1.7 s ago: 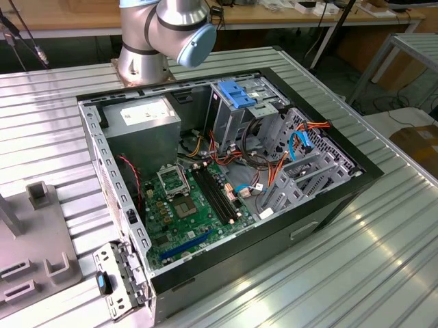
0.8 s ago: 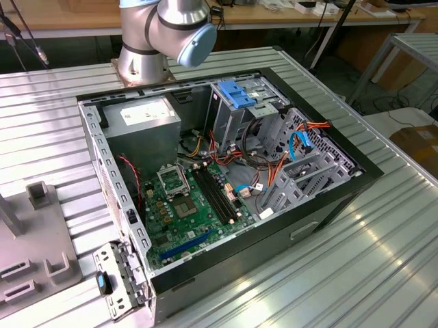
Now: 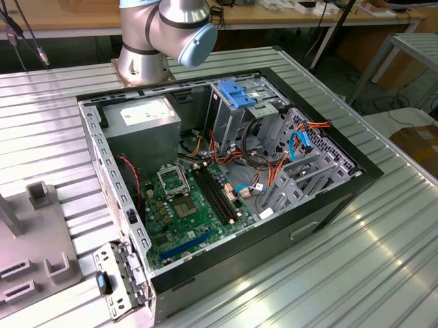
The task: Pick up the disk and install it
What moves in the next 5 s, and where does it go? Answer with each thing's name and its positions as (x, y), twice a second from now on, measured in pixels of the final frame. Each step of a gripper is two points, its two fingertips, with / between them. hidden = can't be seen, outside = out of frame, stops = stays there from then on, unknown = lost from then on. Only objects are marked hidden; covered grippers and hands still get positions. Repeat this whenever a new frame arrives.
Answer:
hard disk in blue caddy: hidden hidden hidden hidden (12, 62) (25, 58) (38, 54) (54, 52) (70, 51) (90, 49) (110, 47)
gripper: outside outside outside outside outside outside outside (13, 10)/(17, 21) (39, 9)/(44, 20) (68, 8)/(74, 19) (84, 8)/(91, 18)

